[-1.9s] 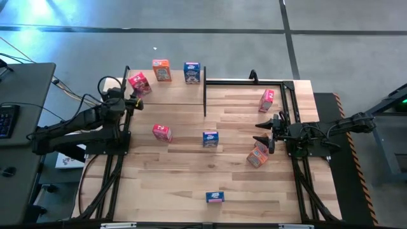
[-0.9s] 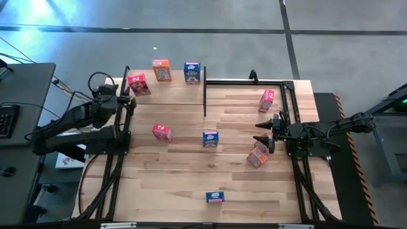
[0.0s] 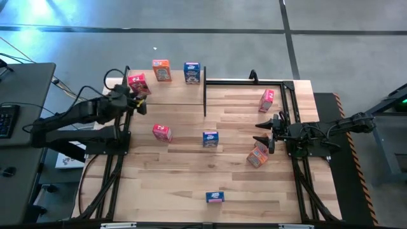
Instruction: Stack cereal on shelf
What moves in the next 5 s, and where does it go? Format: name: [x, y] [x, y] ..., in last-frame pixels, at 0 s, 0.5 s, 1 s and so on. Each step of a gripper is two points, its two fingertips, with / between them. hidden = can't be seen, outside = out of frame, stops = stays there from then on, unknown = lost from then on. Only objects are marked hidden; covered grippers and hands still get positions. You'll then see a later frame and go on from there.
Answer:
pink cereal box: [139, 85] [139, 85] [139, 85] [139, 85] [139, 84] [139, 81] [140, 78] stops
robot's left gripper: [139, 93]/[146, 96] [141, 95]/[146, 96] [142, 96]/[144, 97] [140, 95]/[142, 95] [139, 93]/[141, 93] [139, 89]/[141, 90] [139, 88]/[142, 88] [142, 85]/[144, 85] [140, 85]/[143, 85] [142, 83]/[144, 84] [144, 85]/[146, 85]

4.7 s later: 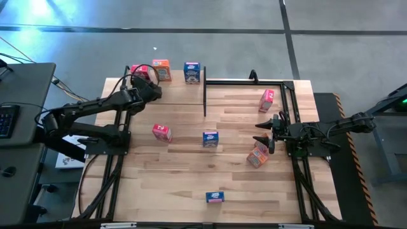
blue cereal box: [211, 139] [211, 139] [211, 139] [211, 139] [211, 139] [211, 139] [211, 139] [211, 139] [211, 138] [207, 136] [197, 123]
robot's left gripper: [143, 84]/[145, 84] [145, 85]/[148, 86] [163, 85]/[165, 87] [177, 98]/[178, 100] [195, 112]/[196, 114] [205, 125]/[206, 127] [207, 129]/[209, 137] [208, 130]/[210, 140] [208, 131]/[210, 139] [208, 133]/[209, 139] [196, 119]/[197, 126]

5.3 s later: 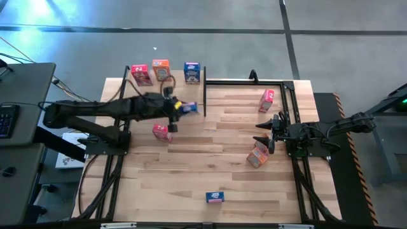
blue cereal box: [189, 109] [187, 90] [189, 84] stops
robot's left gripper: [188, 104]/[189, 111] [185, 84]/[186, 91] [189, 80]/[189, 87] [191, 79]/[191, 85] [190, 78]/[190, 84] [191, 79]/[191, 85] [191, 77]/[191, 86] [191, 75]/[191, 85] [188, 71]/[189, 82] [176, 65]/[178, 76] [163, 57]/[166, 69]

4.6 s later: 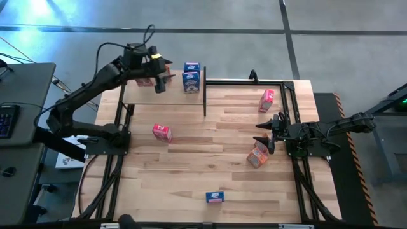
robot's left gripper: [172, 63]/[174, 75] [161, 55]/[165, 68] [156, 51]/[160, 65] [160, 53]/[162, 66] [161, 56]/[163, 68] [162, 59]/[163, 70] [162, 61]/[163, 68] [163, 62]/[164, 68] [167, 63]/[167, 69] stops

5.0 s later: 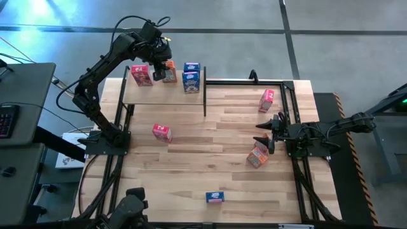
robot's left gripper: [167, 62]/[168, 69] [167, 62]/[168, 70] [165, 59]/[167, 69] [161, 57]/[163, 67] [175, 75]/[176, 85] [184, 100]/[182, 110] [184, 116]/[183, 127] stops
robot's right gripper: [253, 137]/[255, 127] [253, 137]/[255, 127] [253, 137]/[255, 127] [253, 137]/[255, 127] [253, 137]/[255, 127] [253, 137]/[255, 127] [253, 137]/[255, 127] [253, 137]/[255, 126] [252, 134]/[254, 124] [258, 127]/[258, 116] [262, 125]/[264, 115]

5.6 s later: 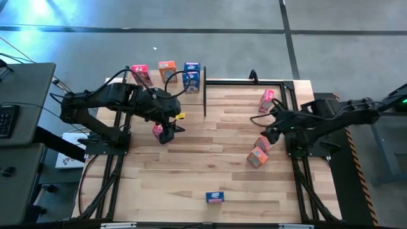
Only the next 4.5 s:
orange cereal box: [265, 142] [265, 142] [265, 142] [265, 142] [265, 142] [265, 142] [266, 141] [262, 136] [253, 133] [237, 132]
robot's left gripper: [183, 118]/[184, 130] [184, 118]/[184, 130] [184, 118]/[184, 130] [184, 118]/[183, 130] [184, 118]/[183, 130] [184, 112]/[185, 124] [184, 108]/[185, 120] [184, 106]/[185, 120] [186, 104]/[186, 119] [187, 109]/[186, 124]
robot's right gripper: [261, 133]/[268, 126] [265, 141]/[276, 134] [264, 145]/[275, 139] [264, 147]/[274, 141] [265, 147]/[272, 143] [266, 147]/[271, 144] [267, 142]/[273, 139] [265, 138]/[271, 134] [258, 135]/[263, 131] [242, 132]/[246, 127]

